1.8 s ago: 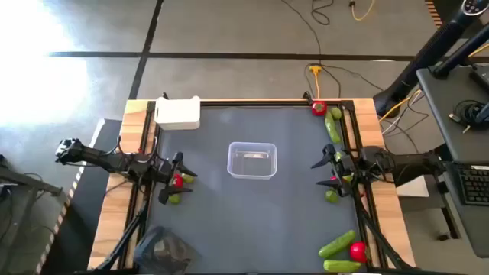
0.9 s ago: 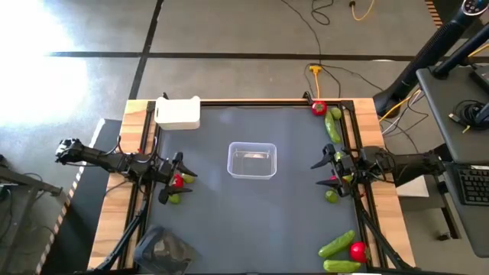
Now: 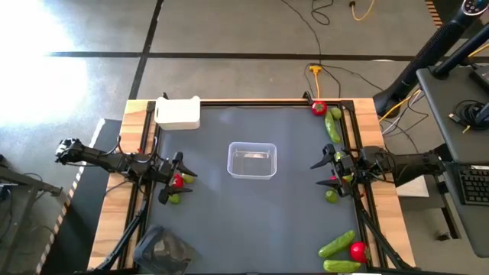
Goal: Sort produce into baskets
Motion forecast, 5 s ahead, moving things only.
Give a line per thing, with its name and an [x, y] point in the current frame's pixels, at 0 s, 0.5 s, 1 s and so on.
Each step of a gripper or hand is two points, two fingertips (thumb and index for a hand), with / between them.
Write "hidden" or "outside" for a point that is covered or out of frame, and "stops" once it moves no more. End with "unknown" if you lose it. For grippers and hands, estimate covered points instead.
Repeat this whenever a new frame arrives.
robot's right gripper: [315, 184]/[309, 170] [315, 183]/[310, 169] [315, 162]/[310, 152] [294, 183]/[296, 175] [301, 214]/[301, 209] [334, 207]/[333, 195] [328, 199]/[345, 198] [329, 195]/[345, 200] [323, 195]/[337, 201] [319, 200]/[328, 203] [274, 192]/[283, 190]

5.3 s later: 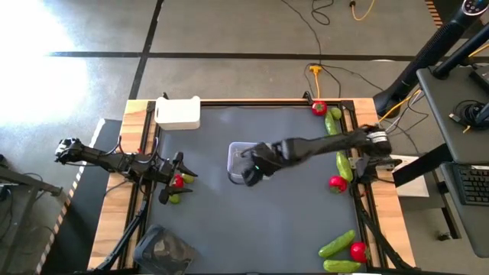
hand on the right: outside outside outside outside outside outside outside [345, 264]/[355, 269] [346, 250]/[355, 258] [346, 253]/[356, 260] [347, 256]/[356, 263]
robot's right gripper: [252, 173]/[260, 169] [253, 167]/[258, 161] [255, 169]/[261, 160] [255, 160]/[264, 150] [292, 119]/[305, 111] [322, 112]/[335, 115] [328, 113]/[335, 123] [332, 105]/[338, 118] [333, 104]/[336, 119] [334, 107]/[336, 121] [336, 112]/[338, 121]

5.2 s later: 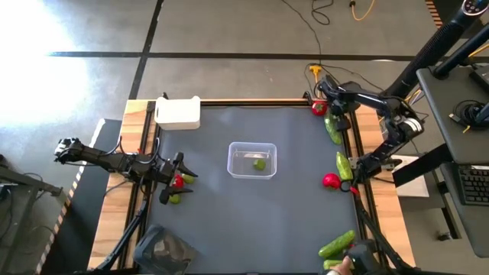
green lime: [335, 115] hidden hidden hidden hidden hidden hidden hidden [263, 157] stops
robot's left gripper: [198, 178]/[193, 192] [198, 178]/[193, 192] [198, 178]/[193, 192] [198, 178]/[193, 192] [198, 178]/[193, 192] [198, 178]/[193, 192] [198, 178]/[193, 192] [198, 178]/[194, 192] [198, 178]/[194, 192] [198, 178]/[194, 192] [187, 167]/[179, 180]
robot's right gripper: [335, 108]/[338, 118] [309, 112]/[318, 119] [264, 147]/[275, 148] [253, 154]/[264, 152] [254, 153]/[265, 151] [256, 160]/[267, 155] [256, 159]/[271, 152] [277, 207]/[288, 192] [292, 228]/[301, 211] [278, 232]/[286, 214] [261, 219]/[276, 210]

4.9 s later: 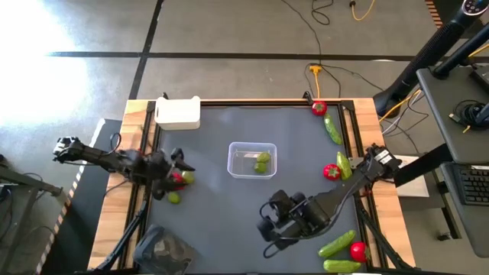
green lime: [187, 177] [187, 177] [187, 177] hidden hidden hidden [218, 170] [225, 167] [237, 162] [248, 156] [252, 154]
robot's left gripper: [194, 171]/[188, 183] [196, 172]/[190, 186] [190, 167]/[192, 180] [189, 168]/[192, 183] [188, 168]/[189, 183] [188, 169]/[188, 183] [203, 168]/[204, 178] [240, 159]/[242, 169] [245, 150]/[249, 159] [248, 147]/[254, 159] [229, 147]/[233, 163]
robot's right gripper: [264, 220]/[278, 210] [257, 210]/[271, 199] [257, 208]/[270, 196] [257, 210]/[270, 198] [256, 212]/[269, 201] [255, 212]/[268, 202] [255, 214]/[268, 202] [264, 223]/[275, 209] [283, 247]/[292, 230] [284, 245]/[293, 228] [267, 214]/[279, 199]

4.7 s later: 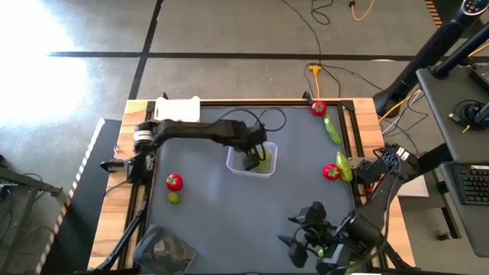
green lime: [174, 198] hidden hidden hidden hidden hidden [221, 184] hidden hidden hidden [242, 163]
robot's left gripper: [248, 141]/[253, 155] [207, 165]/[210, 182] [169, 192]/[179, 203] [170, 196]/[182, 204] [173, 199]/[183, 208] [189, 206]/[194, 212] [225, 173]/[230, 179] [237, 158]/[242, 164] [238, 159]/[244, 168] [219, 163]/[225, 177] [172, 173]/[181, 190]
robot's right gripper: [278, 235]/[288, 219] [261, 199]/[273, 185] [251, 183]/[264, 169] [251, 182]/[264, 169] [251, 184]/[264, 170] [260, 196]/[269, 180] [279, 214]/[287, 196] [305, 243]/[317, 230] [303, 231]/[315, 218] [289, 215]/[300, 200] [279, 214]/[290, 198]

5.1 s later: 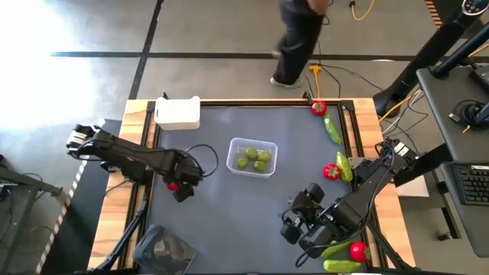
red tomato: [175, 182] [175, 182] [178, 176] [179, 143] [178, 106] [184, 107] [188, 108] [191, 108] stops
robot's left gripper: [169, 173]/[180, 190] [171, 176]/[182, 190] [175, 176]/[180, 187] [187, 129]/[193, 142] [173, 106]/[184, 111] [181, 108]/[192, 113] [186, 106]/[196, 111] [186, 105]/[198, 110] [185, 97]/[198, 103] [187, 89]/[199, 98] [190, 92]/[202, 102]
robot's right gripper: [279, 214]/[290, 199] [269, 205]/[282, 193] [259, 199]/[272, 188] [248, 166]/[261, 153] [251, 135]/[262, 115] [270, 124]/[280, 105] [274, 137]/[285, 119] [275, 147]/[287, 129] [278, 122]/[294, 111] [297, 104]/[313, 99] [312, 106]/[326, 98]

